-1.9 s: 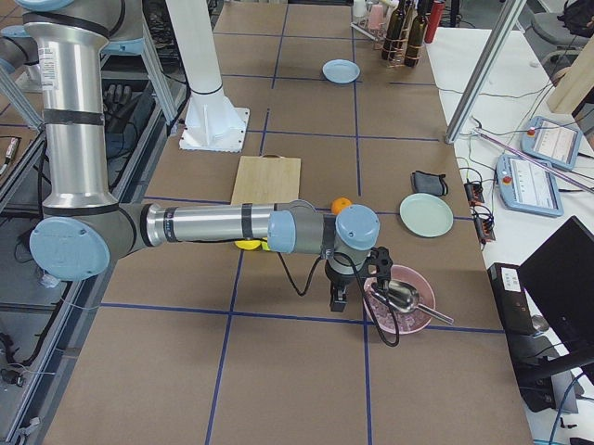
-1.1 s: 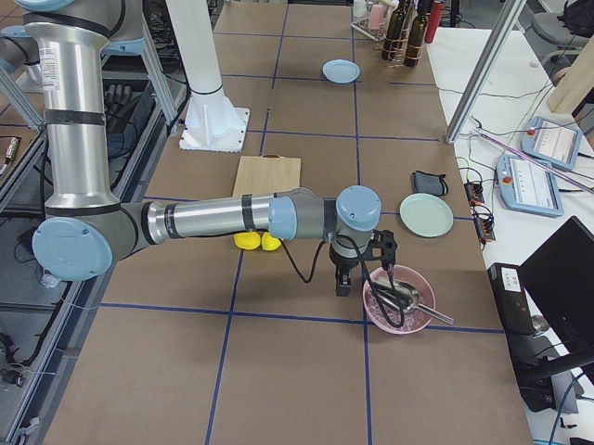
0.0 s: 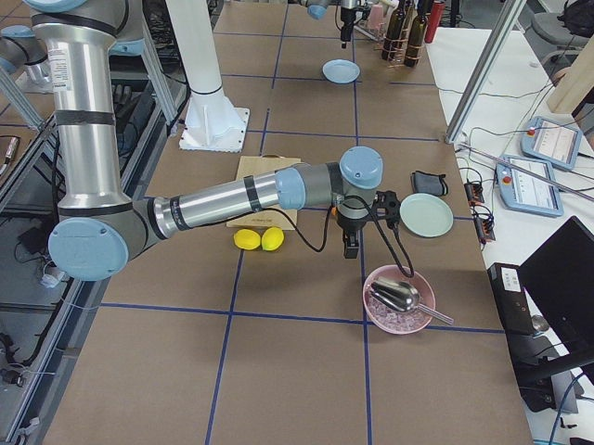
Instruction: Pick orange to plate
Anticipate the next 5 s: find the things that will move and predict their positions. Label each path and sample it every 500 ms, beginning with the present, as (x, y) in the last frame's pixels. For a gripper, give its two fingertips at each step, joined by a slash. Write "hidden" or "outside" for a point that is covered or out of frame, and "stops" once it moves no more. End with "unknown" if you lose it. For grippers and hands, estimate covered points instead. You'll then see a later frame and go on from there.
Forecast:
light blue plate: (341, 71) (341, 71) (341, 71) (340, 70) (340, 68) (341, 68) (349, 78) (345, 100) (340, 120) hidden hidden
robot's left gripper: (347, 42)/(342, 48) (344, 52)/(342, 60) (342, 57)/(340, 64) (341, 61)/(340, 65) (340, 63)/(340, 63) (341, 55)/(341, 55) (349, 59)/(349, 59) (335, 94)/(336, 95) (333, 113)/(333, 113) (332, 118)/(332, 118) (333, 108)/(338, 112)
robot's right gripper: (345, 224)/(348, 254) (347, 222)/(349, 252) (347, 222)/(349, 252) (348, 221)/(351, 250) (348, 221)/(351, 250) (349, 220)/(352, 250) (349, 222)/(352, 252) (351, 207)/(352, 235) (354, 186)/(353, 212) (352, 176)/(351, 201) (351, 173)/(349, 198)

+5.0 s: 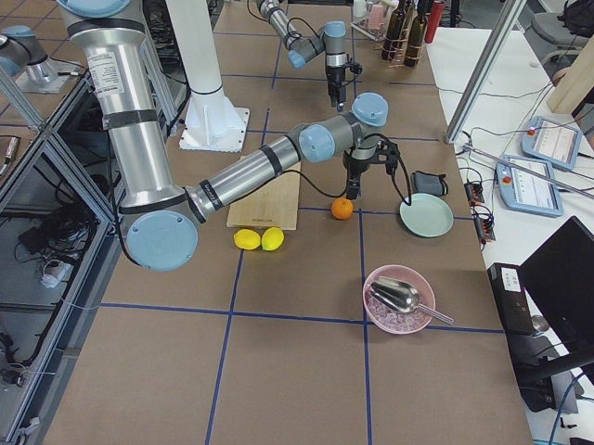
orange: (342, 209) (342, 209) (342, 209) (342, 208) (343, 208) (345, 207) (347, 205) (353, 194) (351, 171) (346, 146) (343, 129)
robot's left gripper: (333, 108)/(338, 112) (343, 84)/(347, 89) (352, 62)/(354, 69) (357, 55)/(358, 63) (357, 55)/(358, 63) (357, 55)/(358, 62) (357, 55)/(358, 62) (357, 54)/(358, 62) (361, 48)/(360, 56) (364, 31)/(362, 41) (362, 27)/(358, 37)
robot's right gripper: (351, 173)/(349, 198) (344, 177)/(342, 199) (335, 185)/(335, 205) (331, 195)/(332, 214) (337, 197)/(338, 215) (343, 199)/(344, 218) (346, 197)/(347, 213) (354, 187)/(355, 202) (358, 153)/(358, 168) (350, 128)/(350, 142) (344, 120)/(344, 133)

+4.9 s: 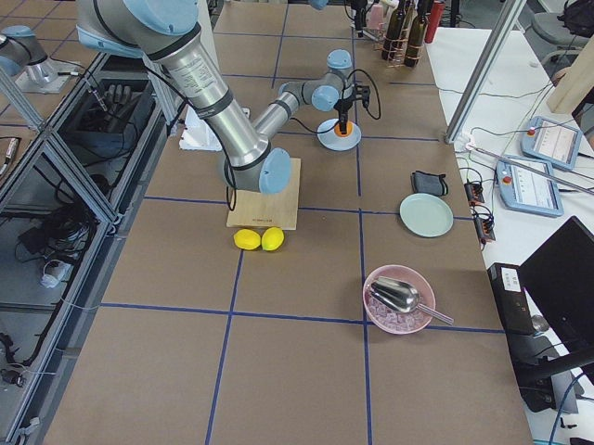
robot's left gripper: (363, 27)/(360, 37) (360, 26)/(356, 36) (360, 23)/(356, 33) (360, 23)/(356, 33) (360, 17)/(357, 27) (356, 6)/(351, 16) outside/(341, 5) outside/(333, 5) outside/(329, 5) outside/(328, 0) outside
robot's right gripper: (345, 121)/(344, 134) (344, 120)/(343, 132) (344, 119)/(344, 133) (346, 115)/(345, 131) (348, 128)/(350, 143) (354, 160)/(361, 179) (353, 214)/(362, 239) (340, 251)/(347, 281) (332, 261)/(336, 293) stops

